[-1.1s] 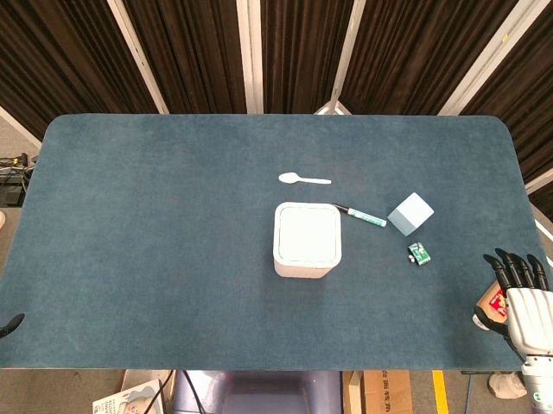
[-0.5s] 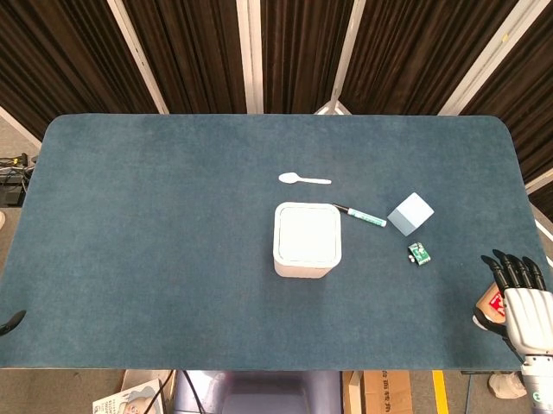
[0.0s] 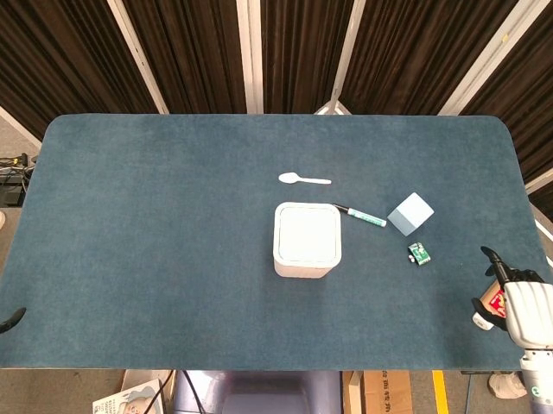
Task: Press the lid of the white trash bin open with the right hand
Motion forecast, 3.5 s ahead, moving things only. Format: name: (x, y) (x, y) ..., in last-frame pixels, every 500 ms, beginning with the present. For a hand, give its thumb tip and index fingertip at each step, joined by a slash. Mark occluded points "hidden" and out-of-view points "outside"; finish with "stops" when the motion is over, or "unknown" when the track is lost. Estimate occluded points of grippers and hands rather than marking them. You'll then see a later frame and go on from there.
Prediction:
left robot hand: (25, 308)/(0, 251) (34, 309)/(11, 249) (35, 308)/(12, 248) (36, 308)/(12, 247) (37, 307)/(13, 246) (38, 307)/(16, 247) stops
right robot hand: (473, 299)/(482, 248) (448, 271)/(426, 235) (393, 272)/(362, 238) (365, 268)/(333, 234) (344, 272)/(313, 240) (335, 274)/(308, 249) (333, 273)/(308, 250) (358, 259)/(342, 218)

